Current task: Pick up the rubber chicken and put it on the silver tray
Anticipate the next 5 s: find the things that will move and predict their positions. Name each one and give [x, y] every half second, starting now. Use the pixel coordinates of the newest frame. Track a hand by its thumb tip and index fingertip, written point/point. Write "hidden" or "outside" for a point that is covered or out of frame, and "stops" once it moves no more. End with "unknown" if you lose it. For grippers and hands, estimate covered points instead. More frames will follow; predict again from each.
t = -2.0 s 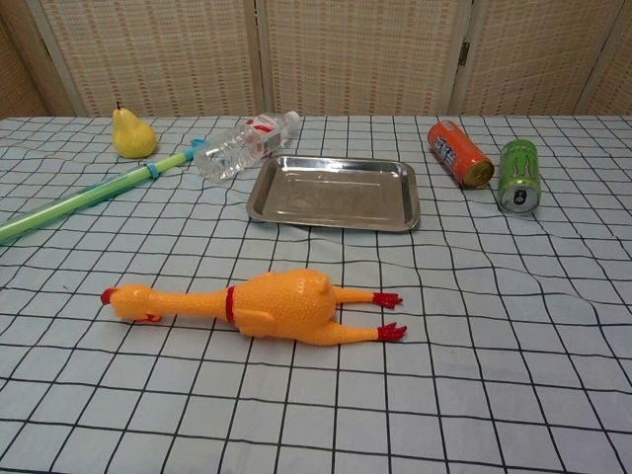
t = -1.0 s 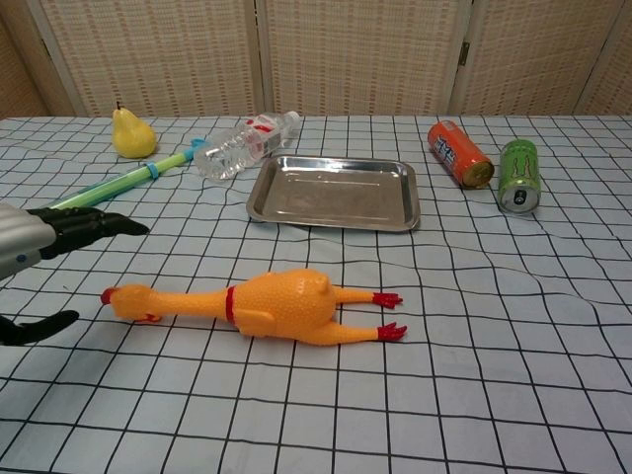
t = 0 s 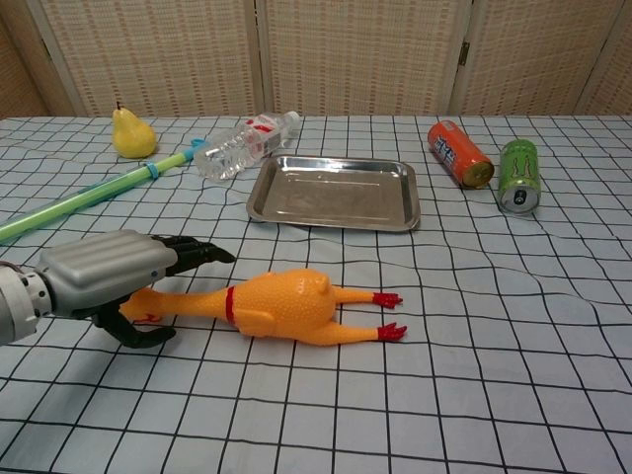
orange rubber chicken: [263, 307] [263, 307] [270, 310] [272, 280] [281, 280] [282, 277] [289, 271] [304, 254] [307, 254] [307, 234] [316, 268]
left robot hand: [175, 332]/[234, 260] [188, 317]/[229, 269] [189, 309]/[229, 277] [185, 288]/[212, 265] [189, 286]/[217, 261] [191, 282]/[219, 257] [199, 280]/[225, 255] [211, 273]/[235, 247] [216, 273]/[238, 246] [216, 269]/[237, 240] [211, 283]/[234, 254]
right robot hand: outside outside outside outside [605, 271]/[556, 133] [476, 275]/[423, 138] [400, 290]/[352, 176] [371, 285]/[322, 202] [361, 283]/[321, 211] [362, 254]/[322, 186] [386, 287]/[325, 174]

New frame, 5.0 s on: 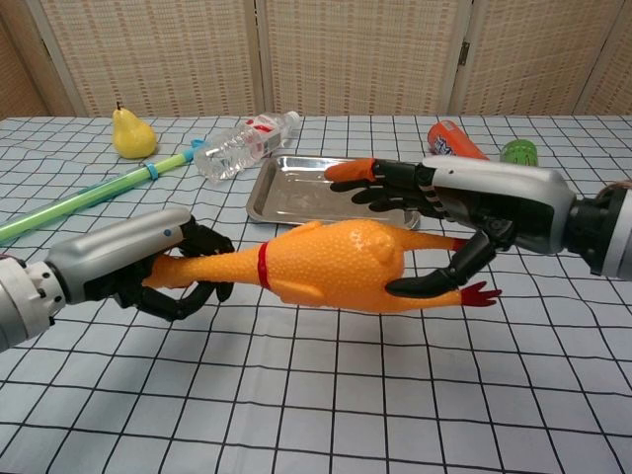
orange rubber chicken: [316, 268] [329, 281] [321, 249] [323, 255] [307, 239] [316, 210] [314, 177] [322, 168] [327, 167] [323, 170] [321, 171]
left robot hand: [211, 283]/[234, 254] [221, 292]/[244, 263] [215, 282]/[239, 248] [214, 280]/[240, 246] [208, 265]/[233, 231] [228, 230]/[251, 200] [247, 196]/[264, 168] [276, 186]/[292, 146] [289, 178]/[311, 118] [257, 174]/[293, 101] outside
right robot hand: [386, 287]/[325, 174] [399, 311]/[321, 207] [380, 258]/[332, 192] [384, 264]/[342, 207] [462, 260]/[389, 125] [602, 269]/[555, 130] outside outside outside outside outside

